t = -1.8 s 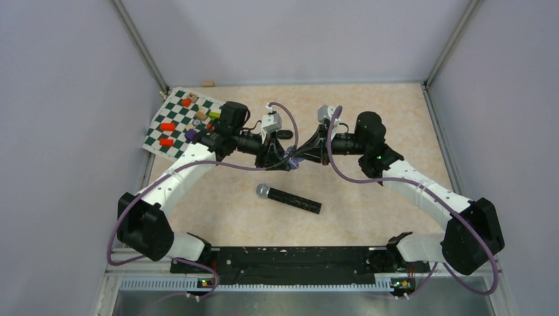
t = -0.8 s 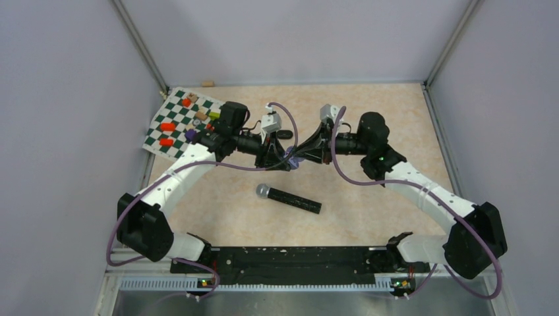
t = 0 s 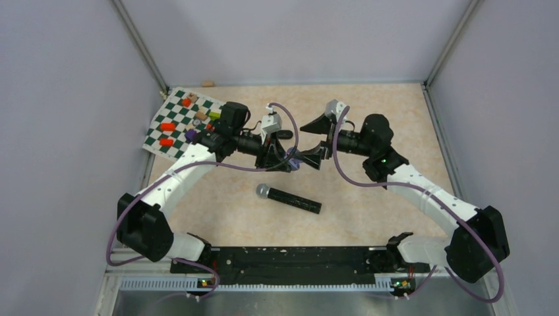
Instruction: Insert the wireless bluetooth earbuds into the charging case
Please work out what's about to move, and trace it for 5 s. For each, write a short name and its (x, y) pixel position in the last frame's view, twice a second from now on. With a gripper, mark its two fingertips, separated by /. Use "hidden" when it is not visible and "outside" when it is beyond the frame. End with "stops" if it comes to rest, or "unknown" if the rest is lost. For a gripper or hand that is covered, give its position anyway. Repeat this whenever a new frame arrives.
purple charging case: (293, 159) (293, 159) (293, 159) (294, 159) (288, 154) (270, 147) (256, 150) (246, 152) stops
robot's left gripper: (292, 163)/(292, 169) (292, 163)/(291, 169) (291, 163)/(291, 169) (292, 163)/(292, 169) (287, 159)/(287, 166) (253, 144)/(256, 151) (244, 156)/(247, 162) stops
robot's right gripper: (292, 154)/(299, 129) (291, 152)/(299, 128) (289, 152)/(299, 129) (292, 150)/(302, 126) (306, 134)/(319, 115) (297, 143)/(310, 133) (281, 166)/(294, 153) (276, 171)/(288, 153) (280, 164)/(293, 147) (298, 155)/(313, 140) (302, 157)/(316, 143)

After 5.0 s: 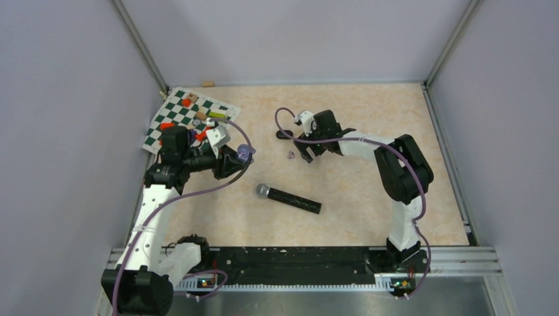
robot's right gripper: (302, 156)/(316, 143) (294, 158)/(306, 144) (283, 166)/(293, 151) (286, 161)/(291, 153) (292, 155)/(296, 150) (326, 139)/(331, 137) (327, 141)/(339, 139) (325, 143)/(338, 141) (324, 143)/(336, 141) (318, 145)/(328, 143) (324, 153)/(332, 144)

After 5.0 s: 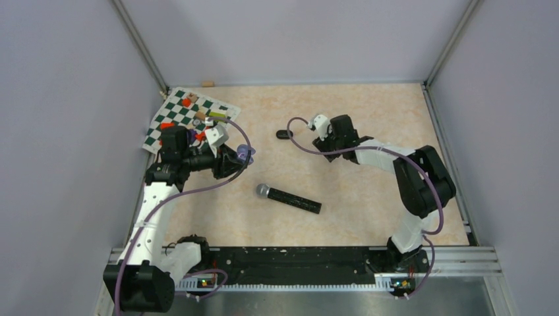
robot's right gripper: (324, 153)/(332, 144) (324, 147)/(328, 141) (325, 144)/(328, 139) (325, 144)/(328, 140) (326, 143)/(329, 139) (327, 142)/(329, 138) (328, 141)/(331, 137) (329, 139)/(330, 137) (330, 138)/(331, 137) (327, 134)/(328, 133) (322, 151)/(325, 147)

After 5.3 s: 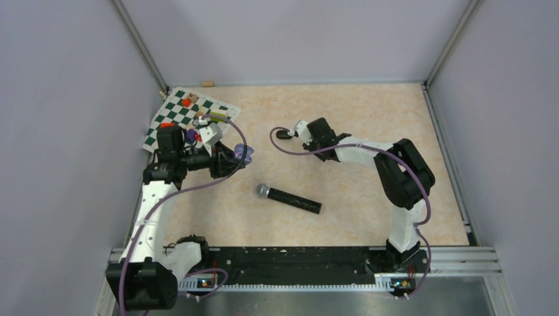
purple charging case: (244, 154) (244, 154) (244, 154) (244, 154) (244, 154) (244, 154) (244, 153) (247, 152) (268, 150) (280, 155) (282, 159)
purple earbud: hidden hidden hidden hidden hidden hidden hidden hidden (302, 137) (300, 151) (297, 159)
robot's left gripper: (242, 158)/(245, 164) (242, 158)/(245, 164) (242, 158)/(245, 164) (242, 158)/(245, 164) (242, 158)/(245, 164) (242, 158)/(245, 164) (242, 158)/(245, 164) (245, 158)/(248, 164) (266, 147)/(268, 153) (276, 158)/(277, 164) (279, 163)/(279, 170)
robot's right gripper: (321, 153)/(324, 149) (324, 147)/(327, 142) (326, 146)/(328, 143) (327, 146)/(329, 143) (331, 143)/(332, 141) (334, 142)/(334, 141) (332, 131)/(332, 130) (317, 118)/(318, 117) (303, 140)/(303, 139) (302, 152)/(302, 151) (301, 159)/(301, 158)

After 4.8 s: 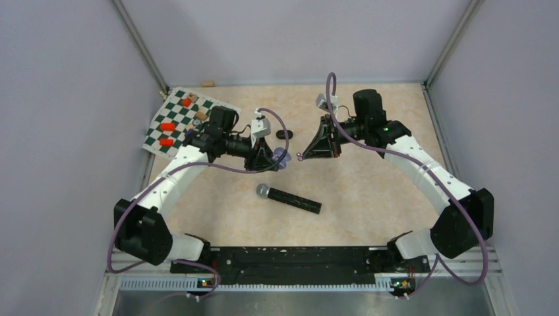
purple earbud: (300, 156) (294, 163) (291, 165) (290, 166) stops
robot's right gripper: (302, 156)/(302, 155) (296, 165)/(296, 164) (294, 165)/(294, 164) (292, 167)/(292, 166) (291, 168)/(291, 167) (290, 168)/(289, 167) (288, 168)/(288, 166) (290, 169)/(290, 164) (293, 172)/(293, 166) (292, 173)/(292, 170) (290, 169)/(290, 166)

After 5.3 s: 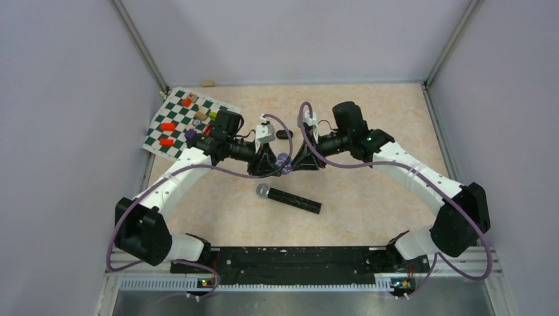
purple charging case: (284, 163) (285, 163) (286, 164) (286, 164) (292, 158) (292, 140) (291, 140) (291, 141) (292, 143) (293, 146) (298, 155)
purple earbud: (287, 168) (289, 168) (290, 168) (291, 168) (296, 162) (297, 143) (296, 143) (296, 145) (297, 146) (298, 150) (302, 160)
robot's left gripper: (281, 167)/(281, 174) (281, 167)/(281, 174) (281, 167)/(281, 174) (284, 169)/(284, 175) (290, 163)/(290, 169) (293, 145)/(294, 151) (293, 145)/(294, 151) (294, 146)/(295, 152) (295, 147)/(295, 153) (295, 148)/(296, 155) (300, 160)/(300, 166)
robot's right gripper: (291, 169)/(291, 165) (293, 171)/(293, 167) (292, 171)/(292, 168) (298, 167)/(297, 164) (306, 156)/(306, 151) (310, 129)/(312, 123) (310, 133)/(313, 126) (305, 136)/(307, 129) (301, 139)/(304, 132) (300, 139)/(303, 132) (310, 130)/(315, 119)

